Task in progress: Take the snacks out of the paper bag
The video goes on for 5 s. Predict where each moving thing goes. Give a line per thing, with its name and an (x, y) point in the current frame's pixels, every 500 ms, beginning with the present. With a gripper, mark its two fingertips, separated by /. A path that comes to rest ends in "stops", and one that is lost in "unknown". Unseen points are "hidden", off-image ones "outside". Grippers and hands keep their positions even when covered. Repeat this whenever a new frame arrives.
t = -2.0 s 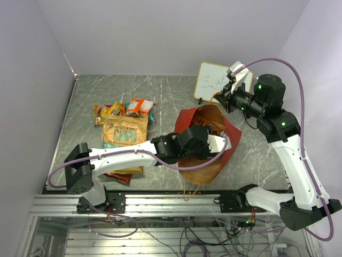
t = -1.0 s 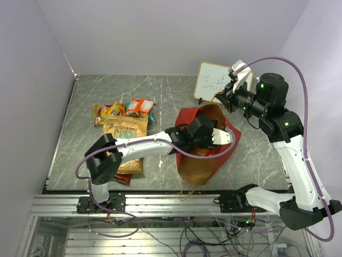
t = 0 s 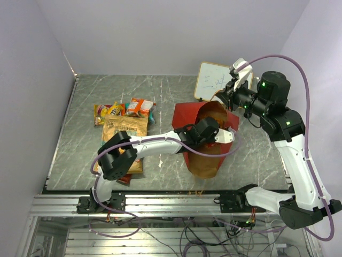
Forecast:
red paper bag: (205, 137) (210, 139) (209, 140) (199, 132) (205, 121) (195, 123) (193, 126) (196, 123) (201, 121) (197, 124) (196, 126)
orange chip bag: (212, 131) (211, 135) (207, 138) (208, 127) (175, 106) (131, 121) (131, 129) (107, 145) (118, 141) (113, 148) (119, 141)
small red snack packet: (214, 140) (217, 146) (218, 151) (205, 144) hidden hidden (203, 136) hidden hidden hidden (206, 135)
robot's left gripper: (208, 129)/(208, 130) (210, 129)/(210, 129) (205, 126)/(205, 126) (208, 97)/(208, 97) (177, 69)/(177, 69) (129, 89)/(129, 89) (112, 118)/(112, 118) (97, 122)/(97, 122) (105, 128)/(105, 128) (110, 129)/(110, 129) (115, 128)/(115, 128)
robot's right gripper: (215, 93)/(216, 92) (217, 90)/(218, 89) (224, 87)/(224, 86) (223, 87)/(224, 87) (222, 87)/(222, 87) (218, 87)/(219, 87) (218, 88)/(219, 87) (220, 90)/(220, 89) (221, 89)/(222, 89) (222, 90)/(222, 90) (224, 92)/(225, 91)

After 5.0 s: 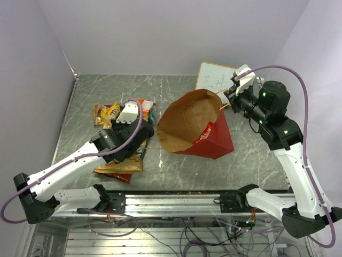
red paper bag: (196, 126) (199, 124) (201, 122) (202, 122) (208, 127) (208, 141) (203, 142) (203, 141) (201, 134) (201, 131) (203, 133)
orange chip bag: (120, 140) (121, 136) (120, 123) stops
small red snack packet: (206, 135) hidden hidden hidden (220, 126) (210, 135) (204, 135) (205, 135) (204, 131) (209, 129) (216, 131)
robot's left gripper: (116, 128)/(116, 128) (130, 125)/(130, 125) (122, 111)/(136, 115) (117, 98)/(134, 100) (116, 105)/(133, 104) (120, 134)/(131, 132) (123, 144)/(132, 143) (126, 145)/(126, 145) (129, 127)/(138, 125) (145, 115)/(157, 114) (190, 130)/(198, 136)
robot's right gripper: (225, 92)/(225, 91) (226, 92)/(227, 91) (225, 91)/(226, 91) (231, 87)/(232, 86) (224, 83)/(224, 82) (216, 98)/(216, 97) (215, 95)/(216, 94) (214, 93)/(215, 92) (215, 83)/(216, 82) (221, 84)/(222, 84) (213, 93)/(214, 93)

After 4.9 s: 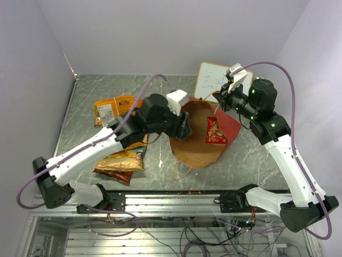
red paper bag: (203, 133) (205, 132) (203, 130) (200, 129) (201, 129) (200, 125) (202, 124) (207, 129) (211, 133) (209, 135) (197, 135)
small red snack packet: (216, 131) (216, 130) (214, 129) (211, 127) (211, 128) (209, 127) (204, 132) (194, 126) (161, 108) (123, 122) (114, 143)
robot's left gripper: (182, 125)/(191, 131) (202, 140)/(208, 146) (203, 136)/(214, 143) (204, 124)/(219, 130) (207, 121)/(217, 124) (212, 123)/(214, 124) (207, 125)/(210, 126) (198, 123)/(201, 125) (163, 95)/(167, 96) (114, 113)/(117, 112) (108, 148)/(110, 146)
robot's right gripper: (213, 93)/(214, 93) (214, 89)/(215, 89) (212, 86)/(212, 86) (206, 89)/(207, 88) (208, 88)/(208, 88) (210, 86)/(210, 85) (214, 90)/(214, 90) (215, 94)/(215, 93) (217, 96)/(217, 96) (218, 96)/(218, 96) (204, 98)/(205, 97)

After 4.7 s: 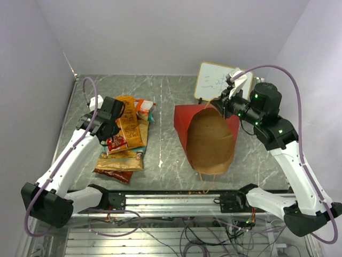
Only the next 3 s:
red paper bag: (207, 137) (188, 134) (187, 124) (188, 120) (185, 120) stops
small red snack packet: (114, 139) (114, 148) (113, 149) (112, 147) stops
robot's left gripper: (109, 133)/(112, 131) (108, 150)/(112, 147) (104, 143)/(119, 132) (104, 131)/(120, 121) (102, 130)/(118, 119) (94, 108)/(111, 96) (71, 65)/(93, 56)
robot's right gripper: (210, 101)/(211, 100) (207, 88)/(208, 88) (233, 95)/(233, 95) (235, 97)/(236, 97) (230, 94)/(239, 95) (226, 77)/(246, 79) (252, 68)/(274, 71)

